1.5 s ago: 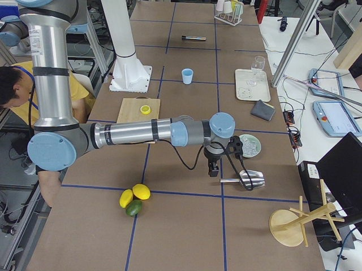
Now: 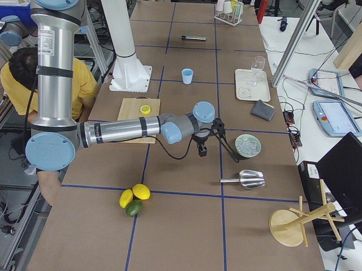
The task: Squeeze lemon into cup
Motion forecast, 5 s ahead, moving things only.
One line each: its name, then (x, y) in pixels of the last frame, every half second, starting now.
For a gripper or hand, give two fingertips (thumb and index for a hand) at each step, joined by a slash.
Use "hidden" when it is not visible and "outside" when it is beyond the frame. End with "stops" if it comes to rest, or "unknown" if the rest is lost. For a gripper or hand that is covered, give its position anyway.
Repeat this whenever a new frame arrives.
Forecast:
yellow lemon slice: (145, 109) (145, 109) (145, 109) (145, 109) (145, 109) (145, 109) (145, 109) (146, 108) (147, 107) (152, 101) (158, 93)
human hand (as seen in image) on the left: outside outside outside (32, 110)/(38, 108) (66, 151)/(66, 156) (71, 157)/(70, 163) (71, 157)/(70, 163) (70, 158)/(69, 163) (69, 158)/(69, 164) (71, 158)/(70, 163) (73, 156)/(72, 162)
human hand (as seen in image) on the right: outside outside outside (51, 102)/(47, 107) outside outside outside outside outside outside (70, 153)/(73, 158)
robot's right gripper: (196, 137)/(200, 153) (174, 111)/(177, 125) (151, 96)/(152, 108) (144, 99)/(144, 110) (145, 100)/(146, 110) (146, 103)/(147, 113) (147, 105)/(147, 114) (148, 105)/(148, 112) (149, 104)/(149, 108) (151, 100)/(151, 105) (158, 91)/(158, 95)

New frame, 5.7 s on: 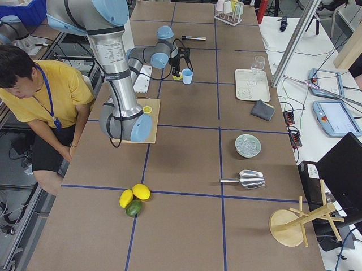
yellow lemon slice: (177, 76) (182, 73) (187, 71) hidden hidden hidden hidden hidden hidden hidden hidden
human hand (as seen in image) on the left: (73, 156)/(72, 161) (73, 156)/(72, 161) (73, 155)/(72, 161) (74, 155)/(72, 161) (74, 155)/(72, 161) (74, 155)/(72, 160) (74, 155)/(72, 160) (74, 155)/(72, 160) (70, 155)/(68, 161) (55, 140)/(50, 145) (38, 116)/(28, 121)
robot's left gripper: outside/(201, 1) outside/(201, 1) outside/(201, 1) outside/(201, 1) outside/(201, 1) (206, 3)/(202, 6) (204, 18)/(202, 22) (200, 29)/(199, 33) (199, 34)/(198, 38) (199, 36)/(198, 39) (199, 37)/(198, 39)
robot's right gripper: (179, 72)/(178, 77) (190, 65)/(189, 70) (191, 65)/(191, 70) (190, 67)/(189, 72) (189, 66)/(188, 73) (190, 64)/(189, 73) (198, 73)/(196, 85) (200, 86)/(199, 98) (201, 88)/(199, 101) stops

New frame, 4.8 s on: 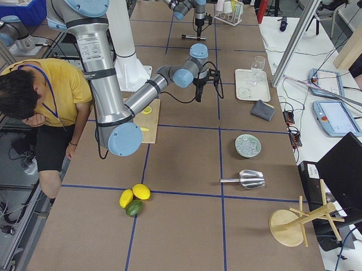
steel muddler with black tip: (193, 37) (191, 41) (191, 43) (192, 45) (194, 48) (193, 50) (192, 54) (191, 59) (191, 62) stops
human hand (as seen in image) on the left: (37, 116)/(27, 121) (38, 116)/(28, 121) (43, 125)/(34, 130) (49, 140)/(43, 145) (56, 155)/(52, 160) (47, 142)/(41, 146) (45, 136)/(38, 140) (45, 135)/(38, 139) (43, 131)/(38, 136) (40, 127)/(37, 132) (36, 123)/(35, 127)
robot's left gripper: (199, 37)/(198, 39) (200, 38)/(199, 40) (196, 47)/(194, 48) (202, 42)/(200, 43) (201, 41)/(199, 42) (197, 43)/(196, 45) (197, 48)/(196, 50) (197, 53)/(196, 55) (197, 57)/(195, 60) stops
robot's right gripper: (201, 89)/(199, 101) (201, 88)/(199, 101) (202, 89)/(200, 102) (204, 93)/(201, 105) (204, 97)/(202, 110) stops

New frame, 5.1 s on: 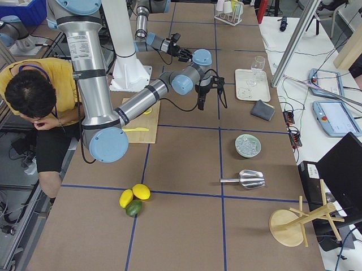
steel muddler with black tip: (191, 64) (192, 57) (196, 50) (205, 46) (215, 41) (213, 36) (209, 31) (204, 32) (199, 33) (197, 33) (197, 34)
human hand (as seen in image) on the left: (35, 122)/(35, 126) (34, 121)/(34, 125) (33, 120)/(34, 124) (34, 120)/(34, 125) (34, 121)/(34, 125) (30, 118)/(27, 120) (27, 116)/(20, 115) (27, 117)/(20, 116) (27, 117)/(20, 117) (28, 119)/(21, 120) (29, 120)/(21, 122)
human hand (as seen in image) on the right: outside outside outside outside outside outside (3, 100)/(1, 103) (3, 101)/(1, 106) (3, 102)/(1, 108) (5, 106)/(1, 112) (7, 108)/(3, 114)
robot's left gripper: (195, 59)/(194, 61) (194, 51)/(192, 53) (202, 44)/(200, 46) (212, 47)/(211, 50) (220, 40)/(218, 43) (222, 33)/(220, 35) (215, 29)/(214, 32) (207, 30)/(206, 32) (203, 33)/(202, 35) stops

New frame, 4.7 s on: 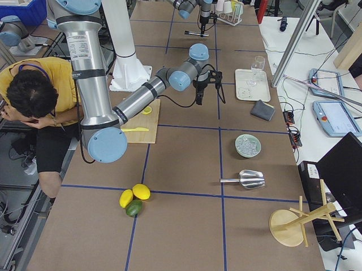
human hand (as seen in image) on the left: (28, 120)/(21, 121) (29, 120)/(22, 122) (31, 120)/(23, 124) (31, 120)/(24, 124) (32, 119)/(25, 122) (33, 118)/(25, 120) (31, 115)/(25, 118) (29, 112)/(25, 115) (27, 110)/(25, 113) outside outside
human hand (as seen in image) on the right: (6, 107)/(2, 113) (8, 109)/(4, 115) (10, 110)/(5, 116) (12, 113)/(8, 118) (16, 116)/(11, 121) (19, 119)/(14, 124) outside outside outside outside outside
robot's left gripper: (201, 34)/(201, 36) (202, 34)/(202, 36) (202, 34)/(202, 36) (202, 33)/(202, 36) (204, 30)/(203, 35) (214, 14)/(212, 20) (212, 0)/(209, 5) outside outside outside outside
robot's right gripper: (202, 91)/(200, 104) (202, 91)/(200, 104) (202, 91)/(200, 105) (202, 92)/(200, 105) (202, 92)/(200, 106) (205, 103)/(204, 116) (212, 128)/(215, 143) (214, 152)/(217, 170) (210, 161)/(214, 180) (207, 164)/(211, 183) (207, 163)/(210, 182)

